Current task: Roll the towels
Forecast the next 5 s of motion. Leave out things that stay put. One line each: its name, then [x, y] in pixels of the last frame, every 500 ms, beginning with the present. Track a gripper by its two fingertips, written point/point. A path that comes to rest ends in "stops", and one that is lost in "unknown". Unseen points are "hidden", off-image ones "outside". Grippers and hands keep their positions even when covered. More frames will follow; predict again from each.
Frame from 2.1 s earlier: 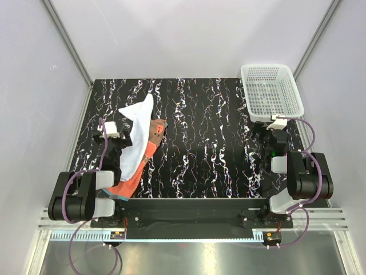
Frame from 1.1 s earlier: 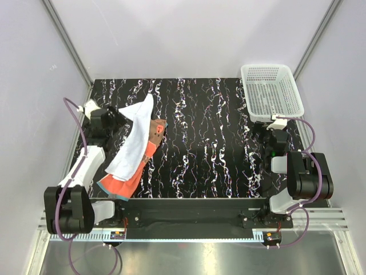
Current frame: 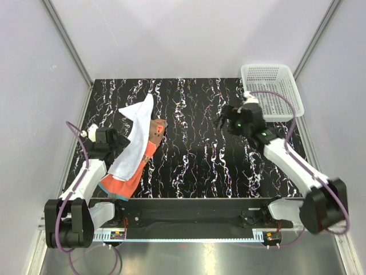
white towel: [134, 139] [134, 139] [134, 138] [135, 133] [148, 123] [173, 154] [173, 154] [173, 154] [174, 154] [175, 154] [181, 154]
robot's left gripper: [114, 154]/[126, 141] [116, 157]/[128, 145] [123, 146]/[126, 143] [122, 130]/[122, 130] [163, 119]/[163, 119] [167, 166]/[183, 167] [158, 152]/[175, 152] [123, 149]/[142, 146] [119, 154]/[139, 152] [119, 153]/[140, 151] [129, 154]/[148, 151]
robot's right gripper: [215, 123]/[231, 127] [179, 128]/[196, 129] [170, 130]/[186, 130] [172, 133]/[188, 133] [211, 113]/[230, 117] [221, 133]/[239, 138] [198, 151]/[212, 153] [185, 149]/[194, 149] [187, 149]/[190, 149] [194, 148]/[194, 148] [208, 152]/[209, 152]

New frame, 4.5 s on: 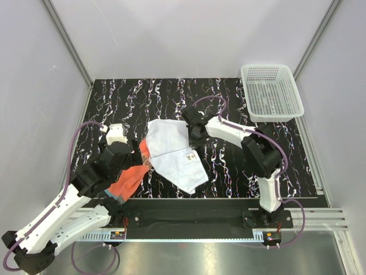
white towel: [175, 154] [181, 154] [185, 154] [187, 154] [192, 152] [199, 149] [202, 150] [202, 150] [202, 150] [202, 150] [199, 150]
orange towel with bear print: [135, 164] [137, 165] [138, 166] [139, 165] [134, 160] [114, 151] [102, 150] stops
robot's left gripper: [119, 153]/[140, 151] [129, 154]/[148, 151] [129, 152]/[146, 146] [133, 160]/[149, 155] [138, 153]/[138, 153] [87, 133]/[87, 133] [106, 131]/[122, 120] [147, 120]/[162, 117] [154, 120]/[165, 118] [160, 119]/[160, 119] [147, 109]/[147, 109]
robot's right gripper: [194, 148]/[194, 148] [208, 153]/[209, 152] [211, 160]/[211, 160] [210, 153]/[210, 153] [224, 141]/[224, 141] [240, 140]/[240, 140] [240, 146]/[240, 146] [237, 145]/[237, 145] [236, 146]/[236, 146] [235, 146]/[235, 146] [240, 134]/[240, 134]

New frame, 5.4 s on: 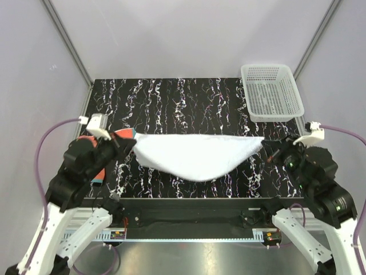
white towel: [196, 154] [185, 187] [183, 189] [183, 189] [183, 189] [189, 179] [198, 161] [204, 152] stops
white plastic basket: [272, 93] [272, 93] [272, 93] [272, 93] [272, 93] [272, 93] [273, 92] [278, 93] [283, 95] stops
robot's left gripper: [136, 139]/[136, 139] [138, 146]/[138, 146] [142, 143]/[142, 143] [144, 145]/[144, 145] [144, 147]/[144, 147] [144, 147]/[144, 147] [149, 142]/[150, 141] [146, 133]/[154, 130] [147, 154]/[158, 150] [153, 167]/[159, 165] [146, 151]/[161, 146]
robot's right gripper: [263, 140]/[263, 140] [247, 140]/[247, 140] [229, 148]/[237, 150] [224, 173]/[232, 177] [224, 180]/[224, 180] [230, 159]/[230, 159] [238, 136]/[238, 136] [245, 126]/[245, 126] [236, 120]/[251, 126] [239, 135]/[255, 142] [239, 140]/[255, 147]

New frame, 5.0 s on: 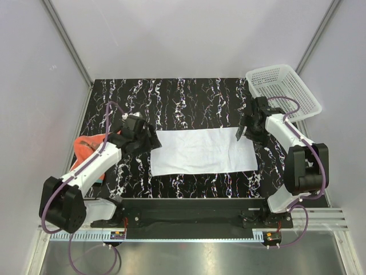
white towel: [204, 151] [204, 151] [204, 151] [202, 152] [194, 154] [193, 154] [193, 154] [194, 156] [195, 154] [195, 149] [195, 147]
robot's left gripper: [146, 151]/[161, 145] [144, 175]/[156, 170] [151, 175]/[158, 172] [154, 173]/[154, 173] [144, 172]/[144, 172] [143, 174]/[143, 174] [143, 174]/[143, 174] [144, 173]/[144, 173] [146, 160]/[146, 160] [146, 147]/[146, 147] [146, 142]/[146, 142]
robot's right gripper: [239, 140]/[255, 147] [242, 146]/[258, 154] [241, 146]/[257, 154] [240, 147]/[256, 155] [242, 166]/[253, 175] [243, 174]/[247, 178] [244, 174]/[244, 174] [248, 170]/[248, 170] [249, 164]/[249, 164] [247, 147]/[247, 147] [246, 143]/[246, 143]

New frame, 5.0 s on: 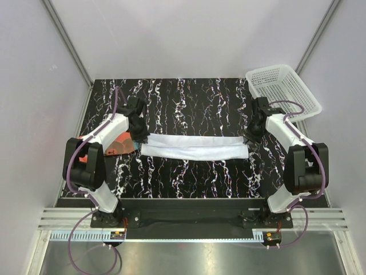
white towel: [195, 147] [195, 146] [195, 146] [195, 146] [196, 146] [196, 146] [196, 146] [198, 146] [206, 148] [206, 147] [197, 145]
robot's left gripper: [146, 142]/[146, 142] [147, 139]/[147, 139] [145, 140]/[149, 138] [140, 133]/[154, 129] [134, 137]/[150, 134] [132, 147]/[148, 145] [132, 146]/[148, 145] [133, 147]/[149, 146] stops
robot's right gripper: [246, 143]/[246, 143] [246, 141]/[246, 141] [246, 141]/[246, 141] [241, 129]/[254, 138] [246, 137]/[258, 145] [244, 149]/[253, 155] [246, 154]/[253, 159] [249, 155]/[250, 156] [261, 153]/[261, 153] [254, 141]/[254, 141] [216, 127]/[216, 127]

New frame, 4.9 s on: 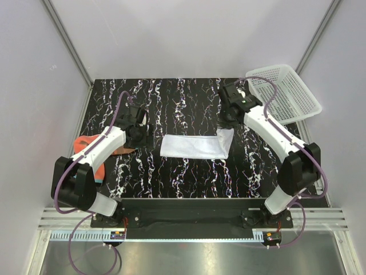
white towel: [198, 146] [192, 145] [188, 146] [187, 147] [184, 147] [184, 147] [184, 147] [185, 147] [190, 146] stops
robot's left gripper: [136, 148]/[152, 147] [136, 147]/[152, 147] [135, 148]/[151, 147] [135, 148]/[151, 148] [135, 148]/[151, 147] [134, 148]/[150, 147] [157, 144]/[162, 144] [179, 151]/[179, 151] [171, 157]/[172, 157] [171, 157]/[172, 157] [179, 146]/[180, 146]
robot's right gripper: [221, 128]/[221, 128] [195, 128]/[195, 128] [184, 134]/[184, 134] [176, 140]/[176, 140] [166, 149]/[167, 149] [157, 148]/[171, 147] [199, 137]/[199, 137] [197, 152]/[197, 152] [204, 157]/[204, 157] stops

